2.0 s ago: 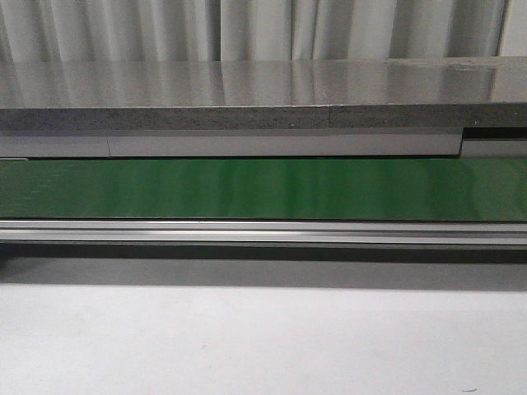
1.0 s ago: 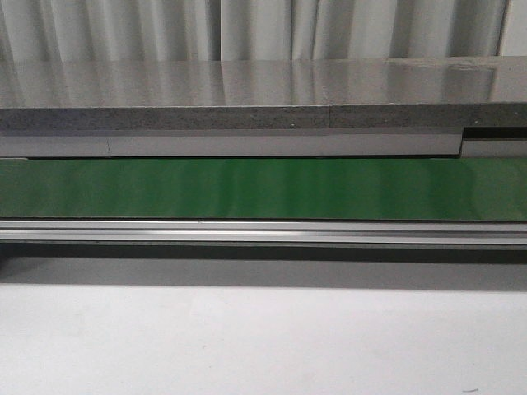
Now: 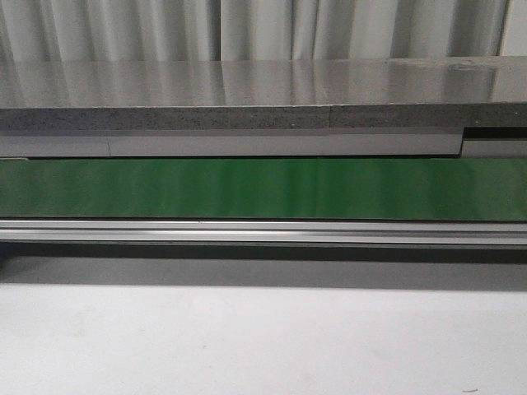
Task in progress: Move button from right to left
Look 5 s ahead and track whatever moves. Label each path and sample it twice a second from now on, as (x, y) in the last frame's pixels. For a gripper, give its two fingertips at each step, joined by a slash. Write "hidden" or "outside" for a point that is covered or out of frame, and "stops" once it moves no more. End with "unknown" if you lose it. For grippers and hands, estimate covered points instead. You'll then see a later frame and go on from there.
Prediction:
black push button with yellow cap: hidden hidden hidden hidden hidden hidden hidden hidden hidden (525, 163) (519, 172)

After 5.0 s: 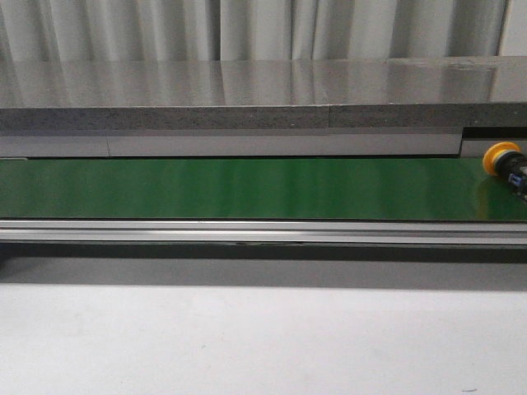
black push button with yellow cap: (519, 172) (487, 174) (450, 174) (413, 174) (377, 174) (341, 174) (305, 174) (269, 174) (231, 174) (195, 174) (161, 174)

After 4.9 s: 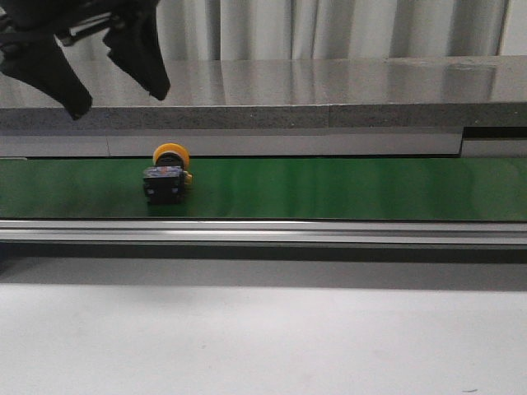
black push button with yellow cap: (167, 174) (134, 174) (112, 164) (94, 156) hidden hidden hidden hidden hidden hidden hidden
black gripper: (80, 115)/(161, 97) (79, 174)/(163, 165) (74, 174)/(138, 168) (70, 174)/(118, 170) outside outside outside outside outside outside outside

